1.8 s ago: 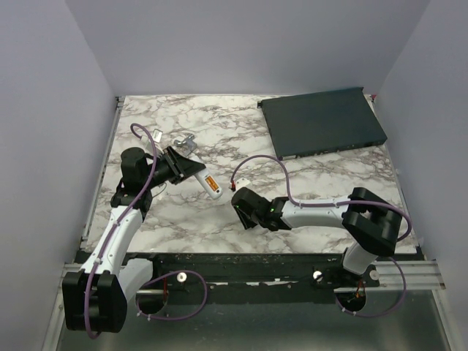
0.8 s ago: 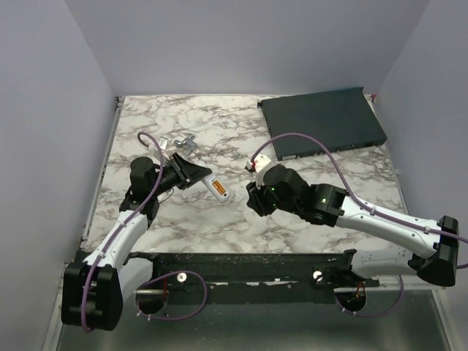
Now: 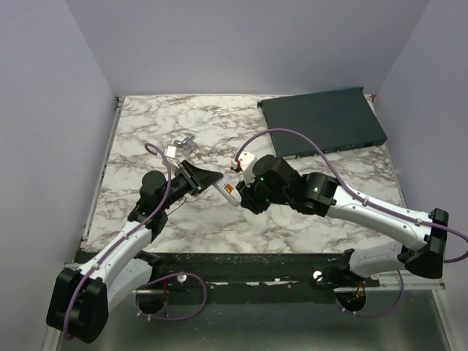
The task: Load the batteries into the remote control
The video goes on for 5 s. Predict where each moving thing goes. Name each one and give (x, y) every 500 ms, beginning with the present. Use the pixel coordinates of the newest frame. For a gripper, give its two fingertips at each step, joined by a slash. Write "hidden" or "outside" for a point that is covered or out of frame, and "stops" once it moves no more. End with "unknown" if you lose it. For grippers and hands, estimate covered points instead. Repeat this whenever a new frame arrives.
robot's right gripper: (242, 203)/(247, 197) (241, 201)/(246, 195) (241, 198)/(246, 193) (240, 198)/(244, 192) (239, 199)/(243, 193) (236, 198)/(241, 192) (236, 197)/(241, 192) (236, 198)/(242, 190) (234, 198)/(243, 187) (232, 196)/(243, 184) (227, 194)/(242, 177)

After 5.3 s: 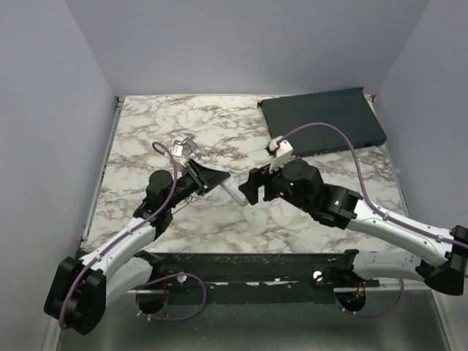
robot's right gripper: (241, 185)/(261, 175) (257, 186)/(270, 188) (250, 188)/(259, 190) (248, 191)/(256, 193) (249, 191)/(255, 193) (247, 193)/(252, 195) (248, 192)/(253, 194) (248, 191)/(253, 193) (248, 191)/(251, 193) (246, 191)/(254, 194) (246, 189)/(252, 189)

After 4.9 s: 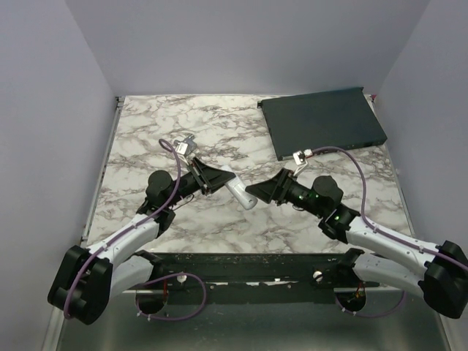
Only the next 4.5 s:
white remote control: (239, 187) (241, 186) (241, 186) (242, 184) (263, 160) hidden hidden hidden hidden (257, 197)
robot's left gripper: (234, 175)/(234, 173) (237, 174)/(237, 173) (238, 172)/(238, 172) (236, 174)/(240, 169) (202, 166)/(217, 159) (189, 174)/(208, 166) (187, 173)/(205, 165) (187, 175)/(205, 167) stops
robot's right gripper: (247, 188)/(253, 188) (241, 195)/(244, 193) (241, 195)/(241, 195) (242, 194)/(244, 193) (261, 174)/(267, 173) (265, 199)/(271, 196) (259, 201)/(265, 198) (257, 203)/(266, 198) (248, 205)/(265, 196) (236, 197)/(259, 186)

